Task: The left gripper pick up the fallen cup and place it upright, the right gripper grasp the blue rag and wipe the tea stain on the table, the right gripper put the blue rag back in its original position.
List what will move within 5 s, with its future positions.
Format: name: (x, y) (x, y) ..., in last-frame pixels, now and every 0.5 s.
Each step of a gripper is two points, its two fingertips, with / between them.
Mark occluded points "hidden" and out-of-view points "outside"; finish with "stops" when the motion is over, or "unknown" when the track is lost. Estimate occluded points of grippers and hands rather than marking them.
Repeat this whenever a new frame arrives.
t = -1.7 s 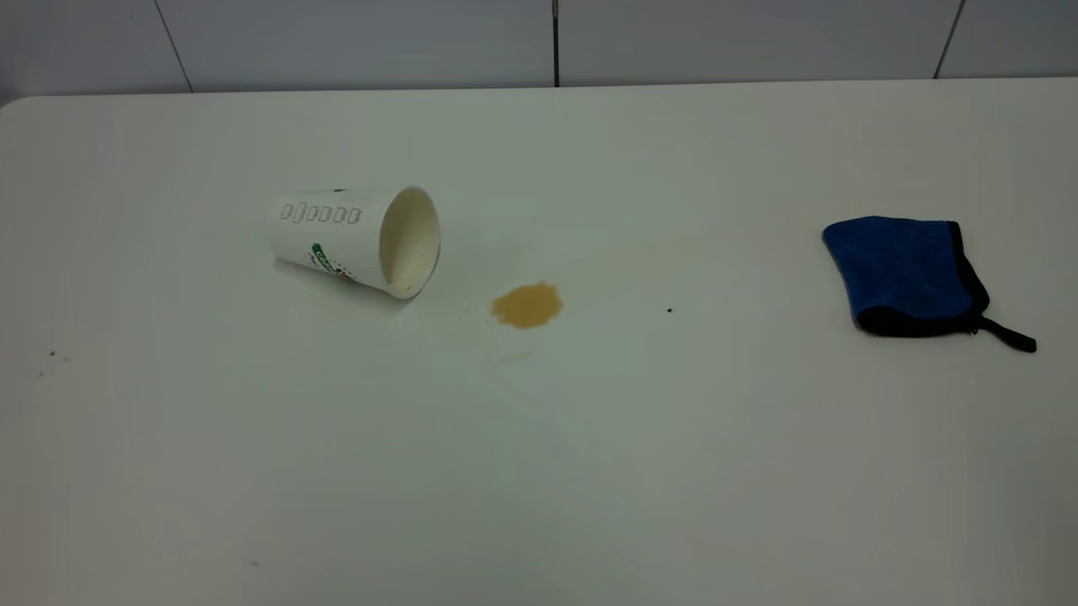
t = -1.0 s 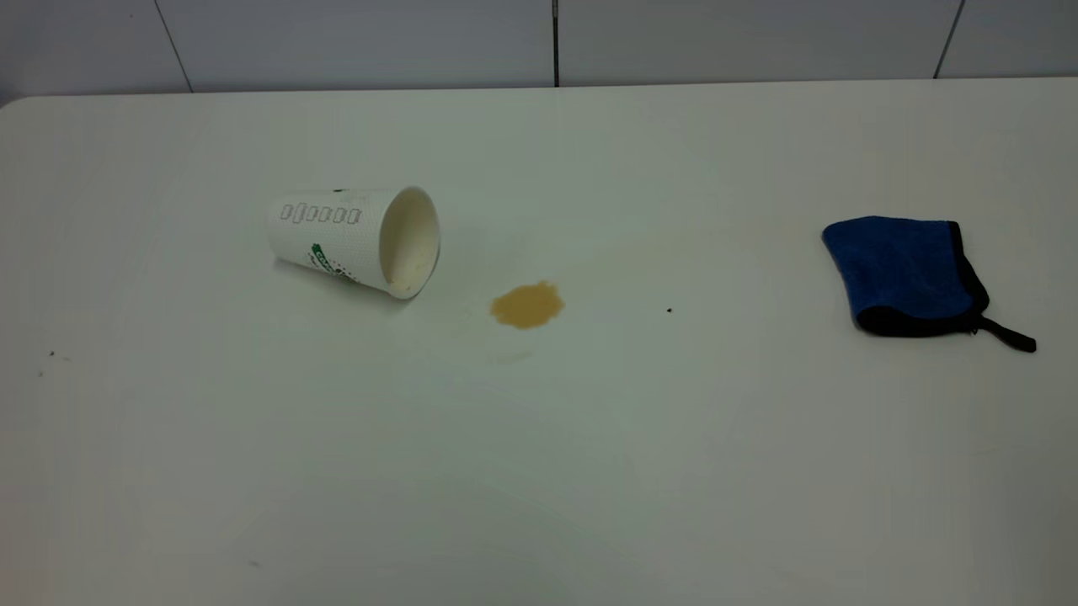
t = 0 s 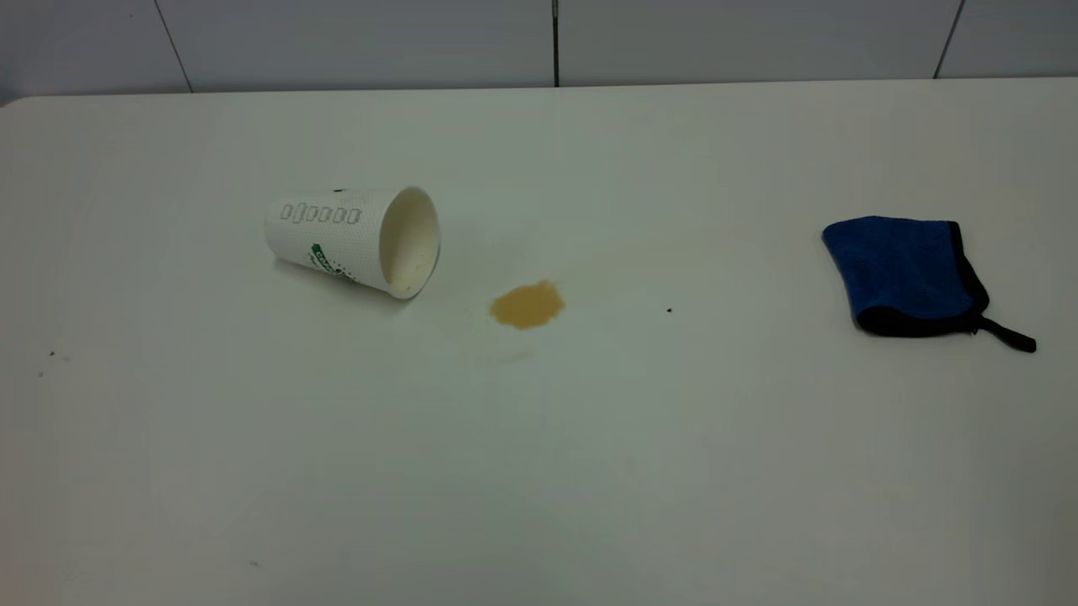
white paper cup: (355, 241) (355, 241) (355, 241) (355, 241) (355, 241) (355, 241) (355, 241) (348, 218) (337, 180) (325, 141) (330, 142)
robot's left gripper: outside outside outside outside (169, 2)/(274, 69) (297, 120)/(372, 188) (338, 167)/(398, 232) (348, 176)/(376, 218) (325, 123)/(326, 124) (269, 54)/(269, 55) (313, 110)/(314, 110)

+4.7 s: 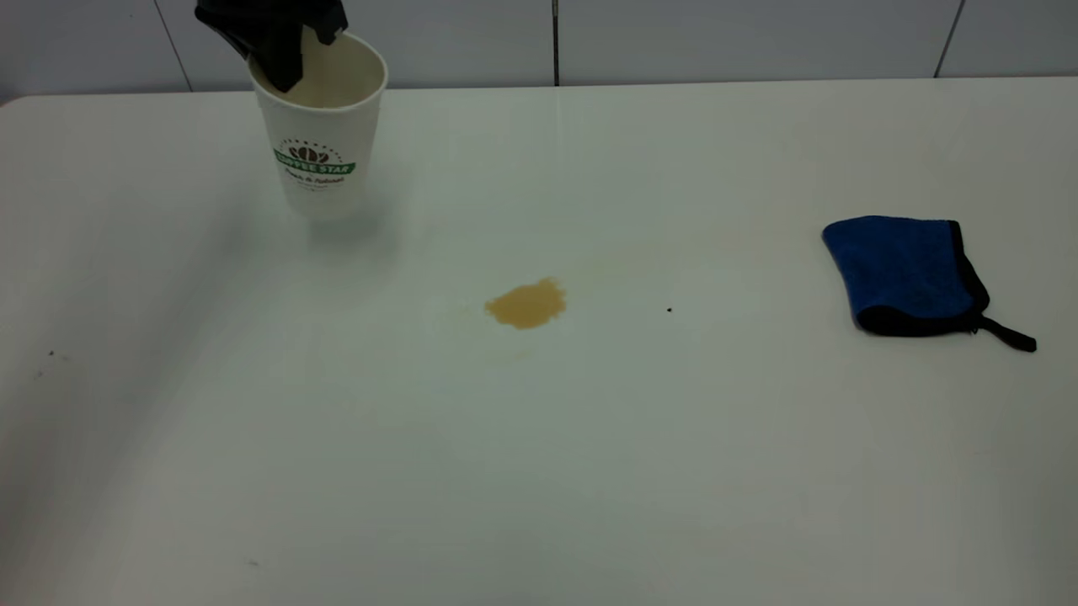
white paper cup: (320, 125) (338, 156) (356, 188) (366, 205) stops
robot's left gripper: (285, 79)/(286, 80) (318, 142)/(319, 142) (334, 167)/(337, 167) (305, 134)/(366, 146) outside outside outside stops

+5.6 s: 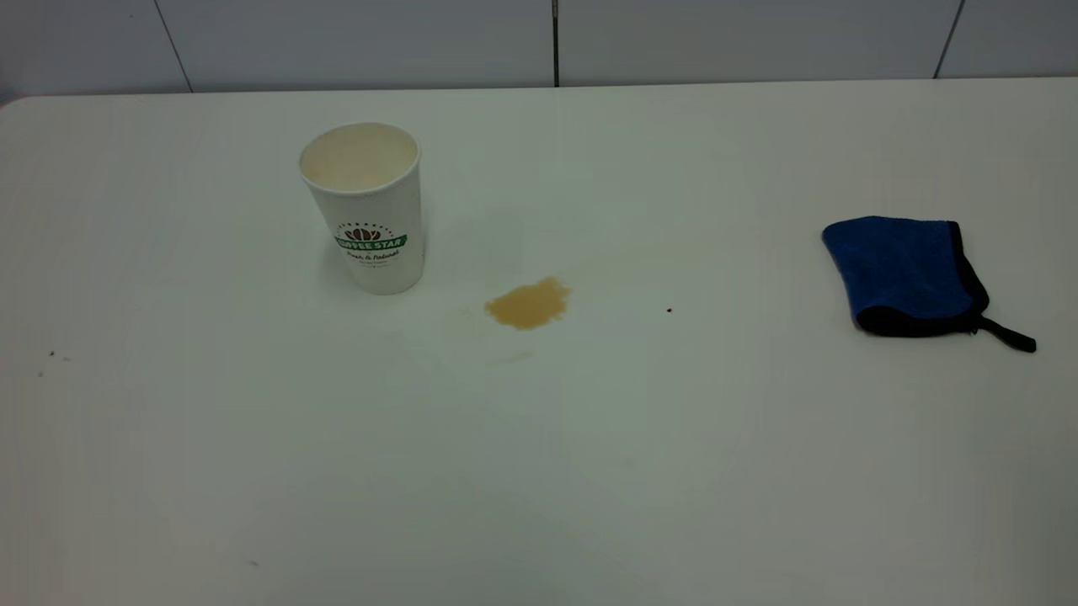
blue rag with black trim: (911, 278) (911, 278) (911, 278) (911, 278) (911, 278) (911, 278) (911, 277) (871, 275) (733, 273) (597, 259) (593, 288)
robot's right gripper: outside outside outside outside (989, 113)/outside (904, 209)/(979, 198) (875, 265)/(929, 257) (895, 267)/(901, 267) (734, 252)/(739, 251) (571, 234)/(576, 232) (591, 259)/(596, 258)

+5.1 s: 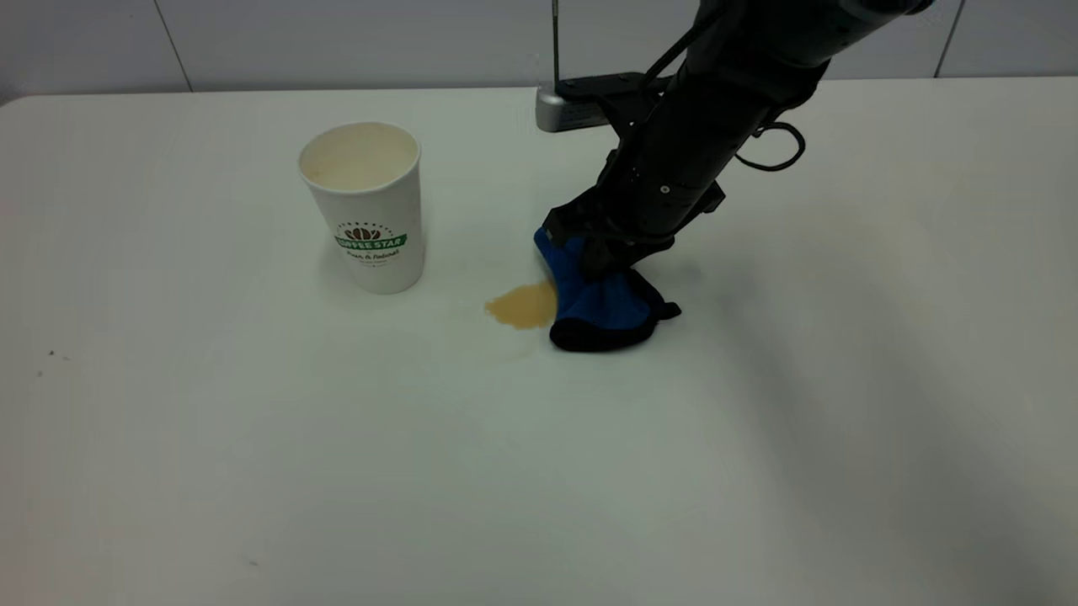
blue rag with black trim: (598, 295) (508, 322) (530, 293) (703, 252) (871, 254) (911, 263) stops
robot's right gripper: (591, 268)/(596, 267) (497, 310)/(503, 309) (499, 282)/(504, 281) (712, 233)/(717, 232) (878, 240)/(884, 240) (900, 151)/(980, 147) outside outside outside outside outside

